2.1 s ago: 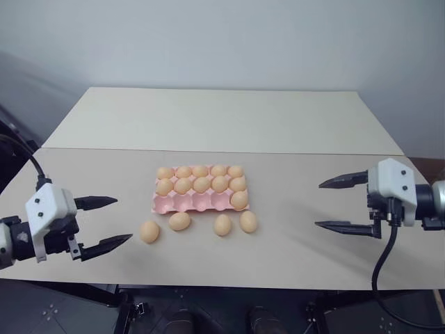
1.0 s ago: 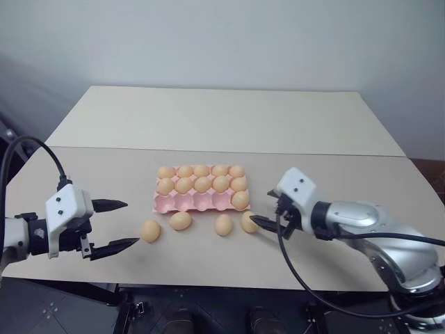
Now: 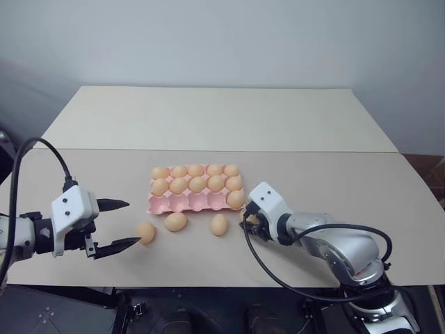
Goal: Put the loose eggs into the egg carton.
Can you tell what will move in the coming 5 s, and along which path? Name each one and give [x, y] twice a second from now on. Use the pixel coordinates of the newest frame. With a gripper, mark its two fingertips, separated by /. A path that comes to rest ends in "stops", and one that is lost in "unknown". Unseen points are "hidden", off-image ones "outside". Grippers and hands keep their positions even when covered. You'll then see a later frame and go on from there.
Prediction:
brown egg: [248, 219] [259, 208] [217, 181] [208, 192] [215, 198] [215, 199] [214, 199] [215, 199] [215, 199] [215, 199] hidden
brown egg: [219, 225] [218, 225] [218, 225] [218, 225] [218, 225] [219, 225] [218, 225] [218, 225] [218, 225] [213, 219] [193, 192]
left gripper: [130, 204]/[141, 238] [130, 205]/[142, 239] [122, 212]/[136, 246] [127, 212]/[140, 247] [126, 205]/[142, 239] [125, 216]/[139, 248] [122, 217]/[135, 250] [120, 216]/[133, 250] stops
right gripper: [248, 207]/[240, 224] [259, 198]/[250, 213] [222, 171]/[209, 189] [213, 180]/[200, 200] [215, 178]/[201, 204] [241, 198]/[231, 228] [240, 209]/[230, 237] [224, 211]/[209, 234] [221, 215]/[208, 236] [215, 210]/[204, 229] [192, 180]/[184, 204]

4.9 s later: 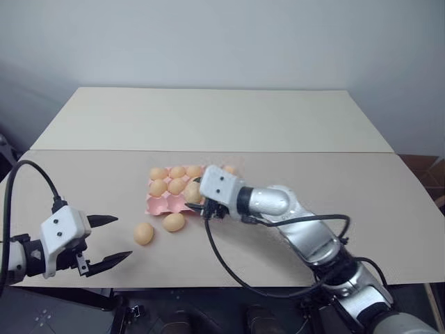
brown egg: [194, 193] [190, 191] hidden [196, 202] stops
brown egg: [144, 234] [144, 234] [144, 234] [144, 234] [144, 234] [145, 232] [149, 229] [154, 225] [136, 225] [130, 207] [161, 193]
left gripper: [118, 219]/[133, 251] [118, 220]/[133, 253] [118, 216]/[133, 248] [112, 221]/[129, 253] [100, 219]/[118, 248] [129, 217]/[144, 242] [138, 214]/[154, 238] [147, 212]/[164, 233] [132, 215]/[147, 234] [128, 200]/[142, 218] [161, 185]/[170, 204]
right gripper: [193, 180]/[184, 204] [188, 177]/[181, 202] [192, 176]/[184, 207] [254, 196]/[247, 227] [270, 207]/[266, 241] [268, 203]/[259, 236] [267, 202]/[258, 234] [266, 201]/[257, 232] [265, 202]/[256, 233] [263, 201]/[255, 233] [258, 197]/[248, 231]

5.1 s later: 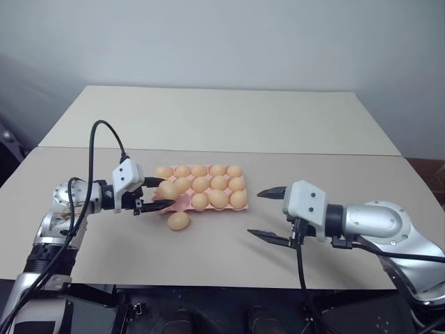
brown egg: [168, 191] [160, 200] [161, 203] [162, 203] [163, 202] [164, 202] [164, 199] stops
brown egg: [178, 221] [178, 221] [178, 221] [178, 221] [179, 221] [180, 220] [181, 221] [177, 221] [169, 204] [176, 192] [181, 198]
left gripper: [168, 182]/[176, 202] [172, 179]/[179, 206] [154, 176]/[162, 206] [130, 201]/[139, 232] [149, 213]/[162, 241] [169, 215]/[180, 243] [181, 211]/[192, 234] [180, 212]/[190, 224] [172, 194]/[181, 209] [178, 179]/[188, 195] [176, 171]/[187, 195]
right gripper: [257, 196]/[247, 230] [259, 194]/[248, 228] [260, 196]/[249, 229] [261, 200]/[252, 233] [262, 199]/[252, 231] [263, 197]/[253, 229] [265, 195]/[254, 226] [267, 193]/[255, 225] [267, 192]/[255, 224] stops

